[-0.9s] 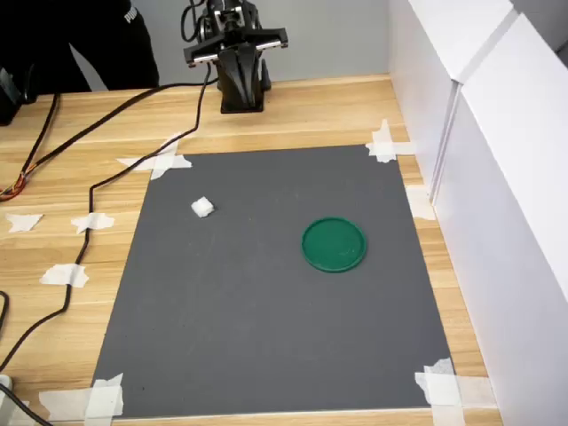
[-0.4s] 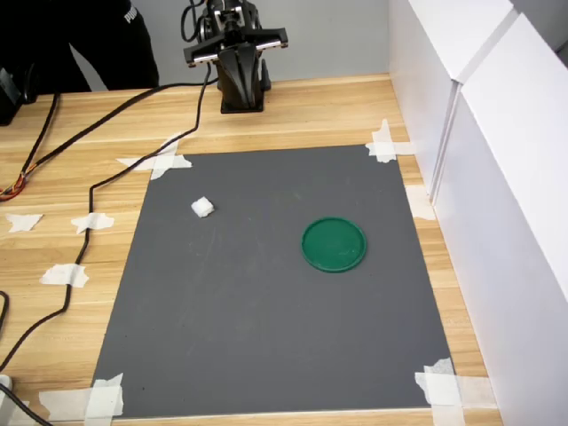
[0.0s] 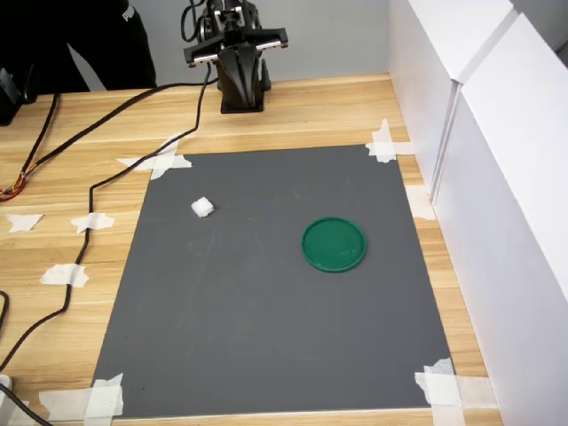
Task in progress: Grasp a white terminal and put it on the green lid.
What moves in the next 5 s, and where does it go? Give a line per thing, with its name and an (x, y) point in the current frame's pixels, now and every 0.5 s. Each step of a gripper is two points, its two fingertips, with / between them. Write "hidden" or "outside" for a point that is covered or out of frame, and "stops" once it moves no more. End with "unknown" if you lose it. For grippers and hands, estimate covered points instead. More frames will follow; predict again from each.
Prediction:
gripper: (250, 105)/(250, 105) (253, 102)/(253, 102) (239, 111)/(239, 111) (240, 103)/(226, 108) (235, 106)/(192, 124) (221, 120)/(177, 143) (205, 146)/(165, 170) (203, 167)/(165, 192) (218, 177)/(185, 203) (217, 190)/(186, 216) (206, 200)/(192, 211)

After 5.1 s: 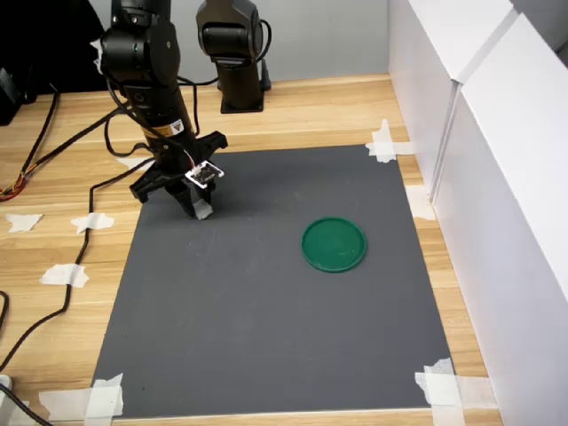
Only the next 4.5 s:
white terminal: (201, 209) (217, 184) (281, 172) (332, 201) (330, 213) (329, 225) (328, 237) stops
gripper: (206, 200)/(192, 211) (214, 173)/(199, 184) (283, 156)/(272, 170) (329, 190)/(319, 205) (328, 217)/(319, 233) (338, 208)/(317, 239) (275, 172)/(264, 178) (213, 107)/(213, 107) (226, 100)/(226, 100) (232, 91)/(232, 91)

